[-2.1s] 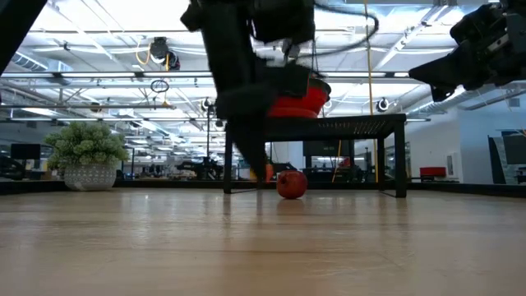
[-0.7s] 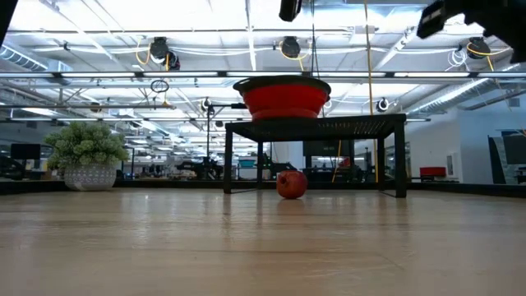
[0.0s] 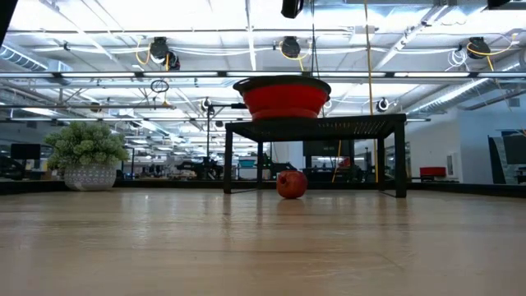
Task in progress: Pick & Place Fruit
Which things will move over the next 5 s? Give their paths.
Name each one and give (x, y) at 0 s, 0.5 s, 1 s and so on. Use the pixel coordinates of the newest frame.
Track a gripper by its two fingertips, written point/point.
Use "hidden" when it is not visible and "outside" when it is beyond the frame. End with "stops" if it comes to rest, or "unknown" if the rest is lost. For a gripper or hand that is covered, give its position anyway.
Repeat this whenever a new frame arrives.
red-yellow pear: hidden hidden hidden hidden hidden hidden (372, 22) (344, 158) (334, 195) stops
robot's left gripper: outside outside outside outside outside outside outside outside outside (318, 40)/outside (318, 62)/(346, 28)
robot's right gripper: outside outside outside outside outside outside outside outside outside outside/(366, 1) (387, 4)/(376, 8)

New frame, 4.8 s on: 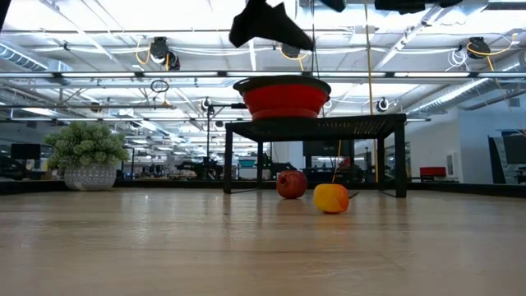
red-yellow pear: (331, 198) (331, 198) (331, 198) (331, 198) (332, 198) (328, 165) (314, 46) hidden hidden hidden hidden
robot's left gripper: (313, 48)/(339, 11) (320, 112)/(351, 90) (326, 182)/(361, 177) (319, 204)/(354, 207) (325, 211)/(345, 213) (327, 200)/(339, 199) (323, 49)/(333, 36) outside outside outside outside
robot's right gripper: (387, 4)/(376, 8) (387, 2)/(377, 8) (387, 3)/(377, 8) (390, 1)/(379, 8) (390, 1)/(379, 8) (390, 1)/(379, 8) outside outside outside outside outside

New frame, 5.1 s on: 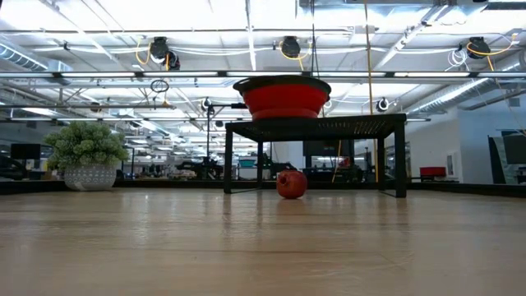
red-yellow pear: hidden hidden hidden hidden hidden hidden hidden (311, 48) (305, 72) (306, 78) hidden
robot's left gripper: outside outside outside outside outside (265, 6)/outside (236, 48)/(250, 48) (241, 60)/(242, 60) (242, 63)/(242, 63) (244, 63)/(244, 63) (254, 72)/(254, 72)
robot's right gripper: outside outside outside outside outside outside (319, 6)/(319, 6) (313, 37)/(313, 37) (306, 58)/(306, 58) (306, 67)/(306, 67) (307, 75)/(307, 75)

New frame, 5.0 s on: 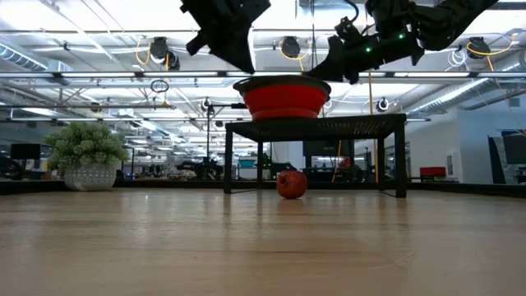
robot's left gripper: (254, 72)/(254, 72) (248, 66)/(248, 66) (235, 48)/(235, 47) (232, 34)/(232, 33) (232, 33)/(233, 32) (232, 32)/(233, 28) (228, 19)/(232, 5) (253, 13)/(259, 2) (292, 26)/(302, 13) (311, 60)/(328, 44) (314, 115)/(349, 93)
robot's right gripper: (307, 75)/(307, 75) (306, 77)/(306, 77) (307, 82)/(307, 83) (307, 82)/(307, 82) (305, 77)/(305, 78) (306, 66)/(309, 69) (328, 18)/(330, 23) (352, 6)/(353, 11) (367, 6)/(367, 11) (390, 8)/(388, 13) outside/(409, 2)

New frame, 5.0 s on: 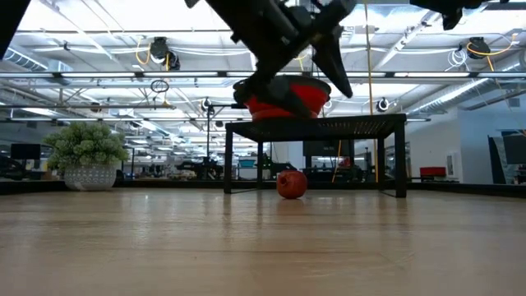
red pomegranate: (292, 184) (292, 184) (292, 184) (299, 184) (302, 184) (307, 184) (311, 184) (315, 184) stops
robot's left gripper: (314, 115)/(349, 93) (306, 141)/(349, 120) (293, 152)/(335, 139) (288, 162)/(330, 151) (288, 185)/(331, 178) (290, 190)/(326, 185) (299, 188)/(324, 184) (305, 188)/(345, 175) (299, 187)/(342, 174) (299, 184)/(338, 177) (304, 194)/(341, 194)
robot's right gripper: outside/(409, 2) (422, 0)/(420, 5) (423, 3)/(421, 7) stops

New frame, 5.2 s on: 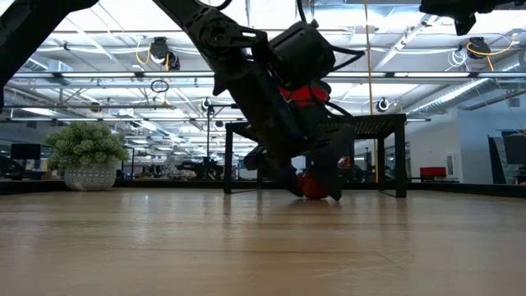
red pomegranate: (316, 184) (321, 184) (324, 182) (340, 156) (353, 97) (358, 5) hidden hidden hidden hidden hidden
robot's left gripper: (306, 194)/(339, 195) (313, 192)/(337, 192) (320, 192)/(340, 191) (337, 182)/(359, 176) (350, 115)/(373, 99) (357, 26)/outside outside outside outside outside outside
robot's right gripper: (421, 6)/(420, 10) (421, 6)/(420, 10) (421, 6)/(420, 10) (421, 7)/(420, 11) (423, 17)/(421, 21) (431, 28)/(430, 32) (426, 46)/(425, 49) (407, 67)/(406, 70) (402, 75)/(401, 79) stops

